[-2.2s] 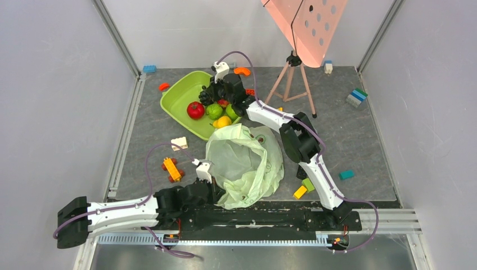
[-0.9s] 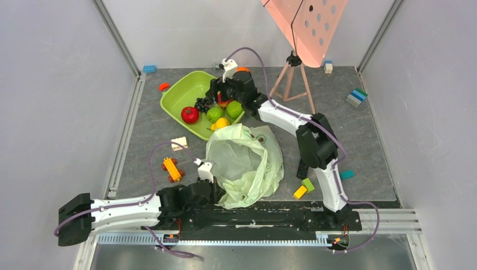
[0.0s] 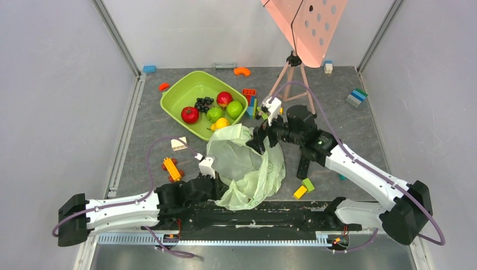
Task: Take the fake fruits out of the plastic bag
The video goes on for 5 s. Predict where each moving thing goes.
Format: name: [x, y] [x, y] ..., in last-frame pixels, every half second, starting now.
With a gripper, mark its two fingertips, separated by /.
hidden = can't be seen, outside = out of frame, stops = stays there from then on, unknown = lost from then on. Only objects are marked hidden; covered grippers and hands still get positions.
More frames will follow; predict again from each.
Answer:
pale green plastic bag: [245, 166] [246, 166] [250, 164] [251, 166] [257, 169] [254, 168] stops
dark round plum: hidden hidden [267, 142] [254, 155] [258, 156] [260, 152] hidden hidden hidden hidden hidden
robot's left gripper: [227, 186]/[228, 186] [226, 178]/[229, 179] [212, 162]/[224, 166] [216, 165]/[226, 171] [236, 171]/[246, 179] [238, 167]/[254, 174] [243, 159]/[259, 164] [244, 159]/[258, 163] [247, 156]/[260, 161] stops
robot's right gripper: [246, 143]/[259, 127] [260, 155]/[266, 150] [267, 132]/[267, 132] [268, 137]/[268, 137] [269, 147]/[269, 147] [267, 145]/[269, 144] [264, 136]/[280, 126] [282, 126]/[297, 124] [283, 125]/[292, 125] [272, 130]/[281, 130] [268, 138]/[275, 138]

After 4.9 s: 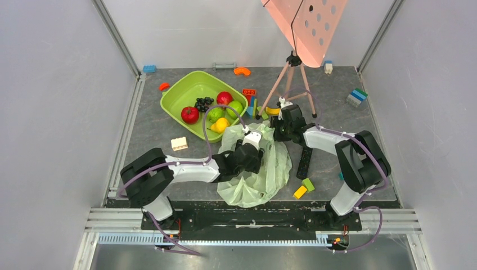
pale green plastic bag: [255, 165] [256, 169] [255, 169] [255, 169] [252, 169] [244, 165] [238, 168] [240, 172] [241, 175] [238, 175] [237, 175]
dark round plum: hidden hidden hidden hidden hidden hidden hidden hidden [244, 173] [255, 144] hidden
robot's left gripper: [247, 156]/[260, 162] [249, 155]/[265, 162] [249, 154]/[266, 162] [251, 154]/[268, 162] [253, 156]/[267, 162] [244, 153]/[258, 160] [231, 158]/[245, 164] [234, 159]/[247, 167] [239, 170]/[249, 180] [250, 145]/[262, 155] [231, 105]/[246, 106]
robot's right gripper: [268, 136]/[276, 136] [262, 143]/[268, 143] [257, 148]/[262, 147] [253, 151]/[258, 151] [254, 151]/[257, 151] [262, 145]/[263, 145] [276, 132]/[276, 132] [273, 141]/[286, 138] [274, 143]/[290, 139] [275, 146]/[291, 142] [275, 149]/[290, 145]

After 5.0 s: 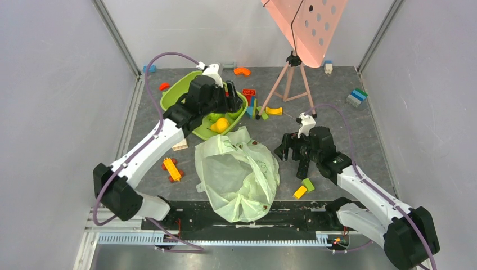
robot's left gripper: [226, 101]/[241, 101] [200, 92]/[214, 88] [194, 93]/[207, 88] [195, 94]/[208, 90] [194, 95]/[209, 89] [190, 91]/[208, 85] [186, 93]/[204, 84] [178, 115]/[196, 107] [171, 142]/[190, 135] [168, 143]/[188, 136] [167, 144]/[187, 136]
robot's right gripper: [274, 151]/[290, 147] [272, 154]/[287, 150] [271, 156]/[287, 151] [271, 157]/[287, 152] [272, 158]/[288, 153] [273, 155]/[290, 148] [271, 155]/[284, 141] [277, 154]/[292, 143] [273, 159]/[286, 146] [251, 173]/[265, 158] [255, 152]/[255, 152]

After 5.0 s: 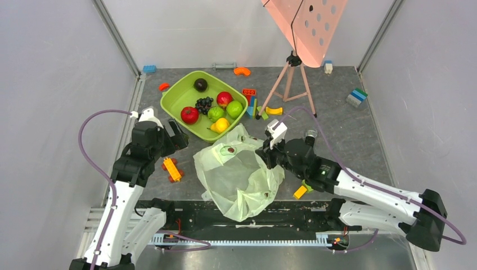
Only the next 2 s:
pale green plastic bag: [238, 173] [258, 153] [267, 155] stops
robot's right gripper: [256, 150]/[256, 150] [263, 125]/[263, 125] [259, 140]/[277, 127] [273, 143]/[294, 133] [279, 144]/[302, 135]

